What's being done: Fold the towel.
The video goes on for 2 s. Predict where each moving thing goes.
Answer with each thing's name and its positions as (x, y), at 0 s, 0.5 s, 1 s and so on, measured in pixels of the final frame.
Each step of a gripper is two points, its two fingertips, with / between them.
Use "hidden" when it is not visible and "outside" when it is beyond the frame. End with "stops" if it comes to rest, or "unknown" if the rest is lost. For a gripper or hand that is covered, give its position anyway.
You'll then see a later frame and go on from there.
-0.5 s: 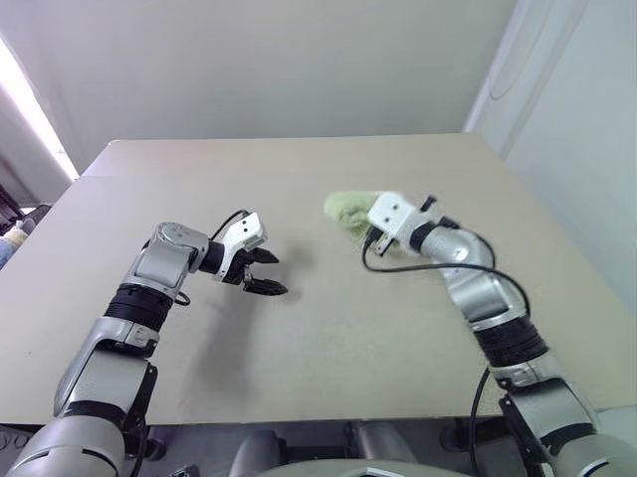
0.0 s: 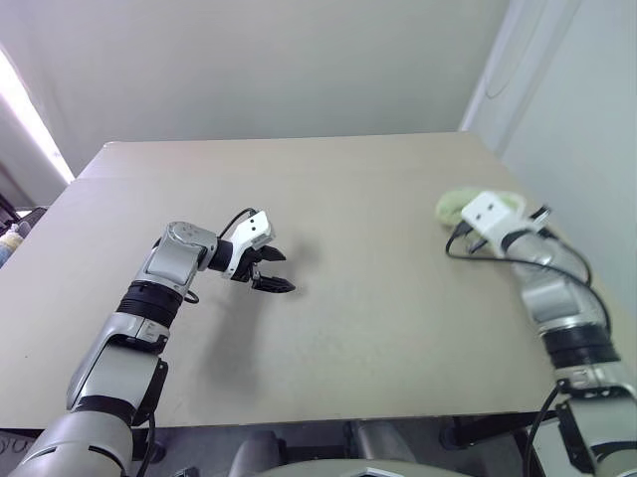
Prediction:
light green towel: (482, 217) (465, 243) stops
left gripper: (286, 258)/(296, 288) (284, 260)/(293, 291) (284, 261)/(292, 292) (283, 259)/(292, 290) (266, 257)/(275, 288)
right gripper: (462, 223)/(474, 213) (447, 246)/(460, 238) (456, 196)/(495, 201) (445, 236)/(476, 230) (431, 212)/(462, 201)

